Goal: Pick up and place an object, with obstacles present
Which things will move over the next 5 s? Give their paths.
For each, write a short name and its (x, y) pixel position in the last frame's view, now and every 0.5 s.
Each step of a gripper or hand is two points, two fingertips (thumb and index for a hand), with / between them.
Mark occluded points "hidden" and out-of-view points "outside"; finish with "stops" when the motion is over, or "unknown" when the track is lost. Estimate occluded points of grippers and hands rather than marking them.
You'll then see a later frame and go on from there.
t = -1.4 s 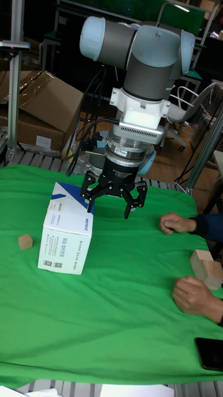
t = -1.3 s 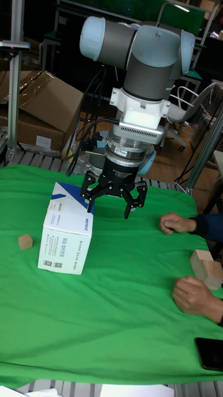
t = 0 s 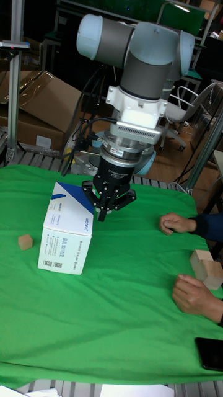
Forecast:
white and blue cardboard box: (67, 228) (67, 228) (67, 228) (67, 228) (67, 228) (67, 228) (67, 228) (69, 228) (70, 228) (72, 227) (73, 227)
black two-finger gripper: (99, 220)/(102, 221) (94, 220)/(97, 221) (88, 220)/(91, 220) (86, 219)/(89, 219) (86, 217)/(89, 217) (61, 218)/(64, 219) (31, 220)/(34, 221) (25, 225)/(28, 225) (25, 230)/(28, 230) (26, 231)/(29, 231) (27, 229)/(30, 229)

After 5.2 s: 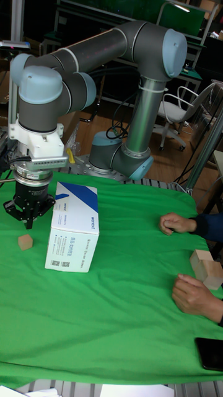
small wooden cube: (25, 242) (25, 242) (25, 242) (25, 242) (25, 242) (26, 240) (27, 239) (27, 237) (26, 233) (26, 230) (28, 217)
black two-finger gripper: (28, 229)/(31, 228) (27, 229)/(30, 229) (27, 230)/(30, 229) (24, 234)/(30, 232) (19, 244)/(33, 239) (18, 245)/(34, 238) (19, 245)/(35, 239) (19, 244)/(35, 238) (20, 240)/(34, 234) (20, 236)/(34, 231) (22, 223)/(35, 219)

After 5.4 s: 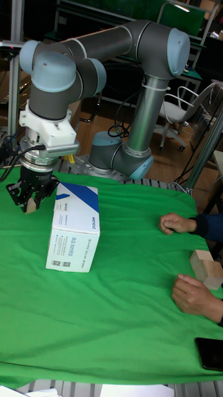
small wooden cube: (30, 206) (22, 217) (23, 218) (52, 199) (93, 206) (133, 214) (140, 233) (138, 245) (130, 251) (122, 257) (122, 257)
white and blue cardboard box: (74, 227) (74, 227) (74, 227) (74, 227) (74, 227) (74, 227) (85, 239) (89, 244) stops
black two-finger gripper: (24, 212)/(37, 208) (17, 222)/(30, 219) (17, 223)/(31, 220) (46, 203)/(59, 200) (86, 210)/(100, 209) (127, 218)/(140, 217) (134, 238)/(146, 238) (135, 245)/(146, 245) (133, 244)/(141, 245) (131, 244)/(137, 244) (117, 230)/(122, 231)
human hand on the left: (165, 223)/(164, 229) (165, 223)/(164, 229) (165, 223)/(164, 229) (159, 222)/(157, 227) (129, 218)/(124, 217) (99, 214)/(90, 207) (109, 226)/(99, 217) (124, 228)/(116, 222) (143, 224)/(136, 222) (161, 220)/(157, 222) (161, 220)/(157, 222)
human hand on the right: (178, 276)/(177, 283) (178, 276)/(177, 283) (178, 276)/(177, 283) (172, 275)/(169, 282) (140, 271)/(127, 275) (108, 268)/(86, 268) (122, 275)/(100, 277) (139, 281)/(121, 284) (160, 287)/(148, 290) (180, 293)/(174, 295) (180, 292)/(174, 294)

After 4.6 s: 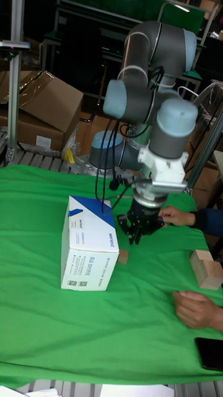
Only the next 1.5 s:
black two-finger gripper: (131, 244)/(137, 244) (114, 227)/(119, 228) (96, 211)/(100, 211) (83, 197)/(86, 198)

